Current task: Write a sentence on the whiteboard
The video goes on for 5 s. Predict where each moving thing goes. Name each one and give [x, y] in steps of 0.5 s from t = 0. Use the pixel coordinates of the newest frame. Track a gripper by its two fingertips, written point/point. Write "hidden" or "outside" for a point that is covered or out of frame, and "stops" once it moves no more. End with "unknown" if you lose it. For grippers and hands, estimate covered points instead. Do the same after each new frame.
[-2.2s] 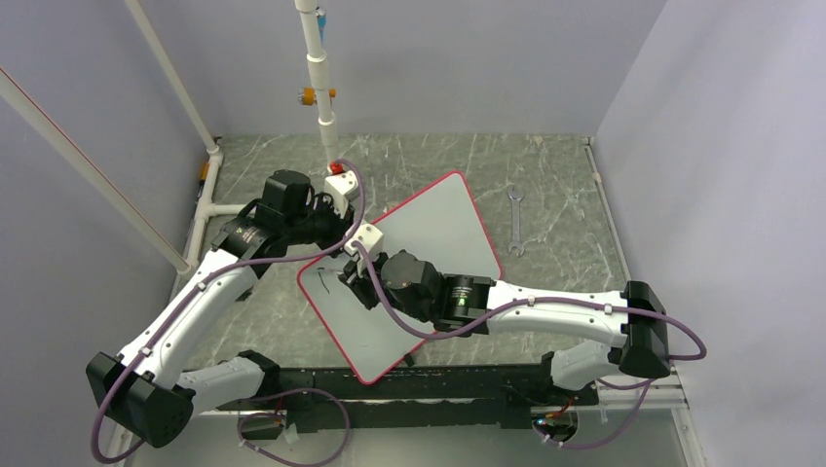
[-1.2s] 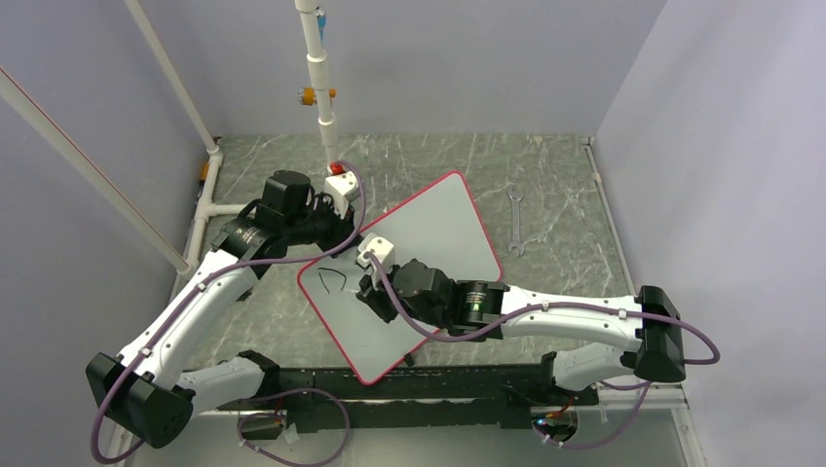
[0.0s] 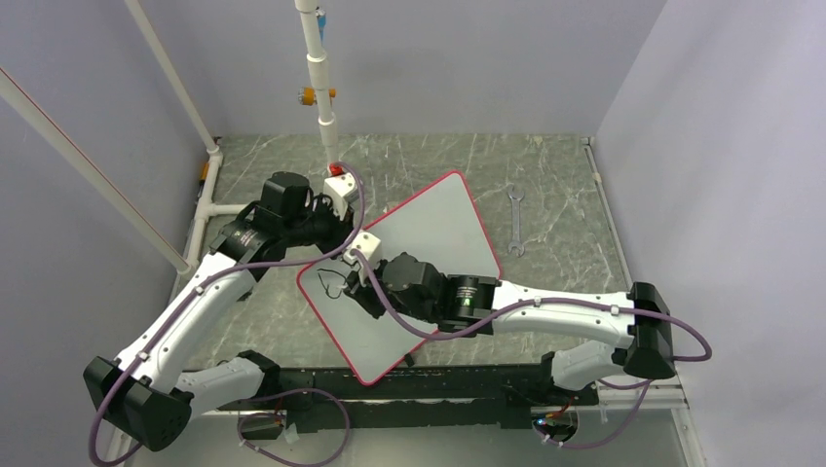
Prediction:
white marker pen: [350, 290] [356, 282] [363, 274] [368, 279] [371, 283] [369, 281] [366, 276] [376, 267] [395, 257] [410, 248] [403, 261]
robot's right gripper: [345, 289]/[348, 286] [358, 276]/[360, 272] [359, 274]/[362, 271] [363, 277]/[365, 274] [369, 284]/[372, 281] [367, 283]/[369, 279] [362, 275]/[365, 271] [364, 269]/[367, 266] [391, 262]/[394, 259] [406, 249]/[410, 247] [400, 263]/[402, 260]

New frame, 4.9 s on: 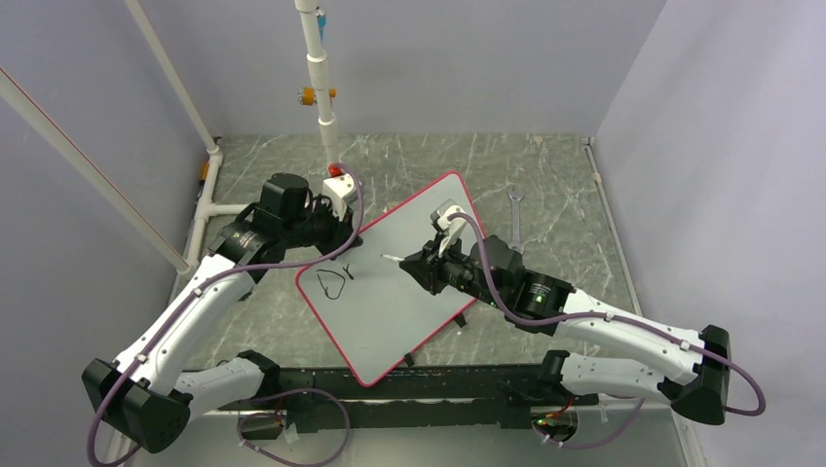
white marker pen: [404, 261] [394, 264] [384, 268] [379, 269] [379, 268] [377, 265] [375, 267] [378, 273] [386, 271] [384, 263] [383, 257]
robot's right gripper: [401, 262]/[404, 260] [386, 274]/[389, 271] [376, 270]/[379, 268] [374, 272]/[376, 269] [376, 268]/[379, 265] [376, 265]/[379, 262] [370, 265]/[373, 262] [375, 274]/[378, 272] [384, 273]/[387, 270] [382, 260]/[385, 257] [381, 257]/[384, 255]

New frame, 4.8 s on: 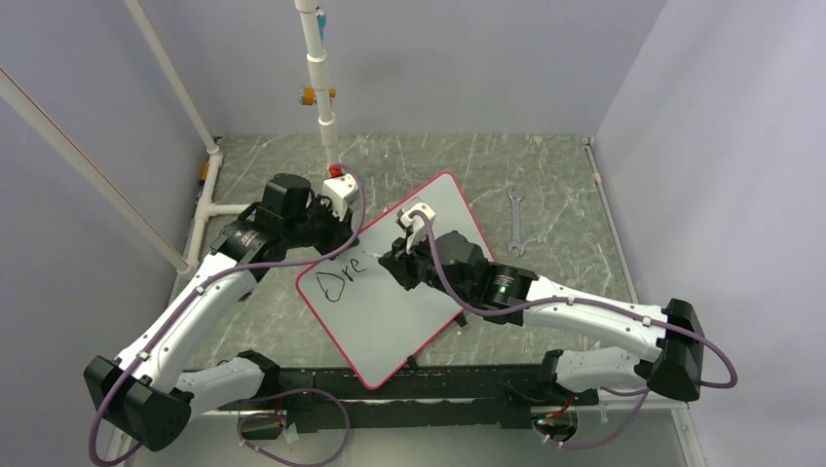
white marker pen: [383, 258] [381, 258] [379, 259] [382, 267] [382, 264] [381, 260] [385, 263] [394, 262] [409, 260] [424, 257] [426, 257]
robot's right gripper: [381, 258]/[384, 255] [380, 259]/[383, 256] [376, 259]/[379, 257] [380, 270]/[383, 268] [381, 264]/[383, 262] [378, 259]/[381, 257] [383, 264]/[386, 262] [390, 266]/[393, 264] [407, 258]/[410, 255] [421, 258]/[425, 255] [426, 260]/[429, 258]

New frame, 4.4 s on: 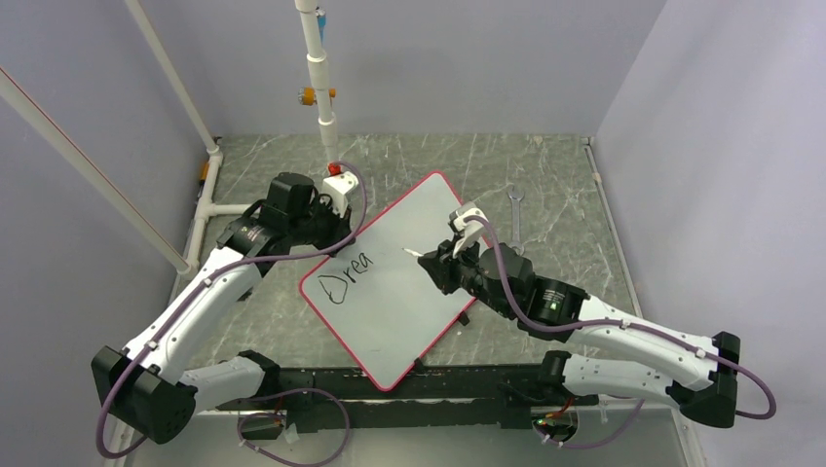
robot's left gripper: [353, 238]/[355, 239] [351, 241]/[353, 242] [351, 239]/[353, 241] [348, 226]/[361, 236] [331, 223]/[345, 229] [344, 247]/[352, 248] [347, 249]/[352, 248] [350, 252]/[352, 252] [357, 239]/[357, 239] [362, 231]/[363, 231] [358, 242]/[359, 243]

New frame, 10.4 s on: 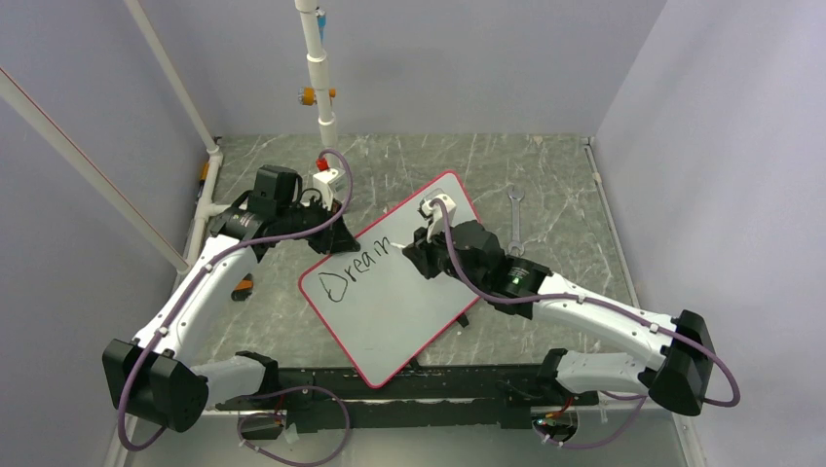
white marker pen: [408, 249] [414, 257] [416, 249] [418, 238] [419, 233] [418, 232] [414, 235] [418, 239] [422, 242] [420, 252] [418, 248]
robot's right gripper: [405, 249]/[408, 247] [410, 257]/[413, 255] [413, 254]/[416, 252] [415, 237]/[418, 234] [414, 235]/[417, 233] [415, 232]/[418, 230] [408, 236]/[411, 234] [410, 243]/[412, 241] [418, 242]/[421, 240] [416, 253]/[419, 251] [414, 249]/[417, 247]

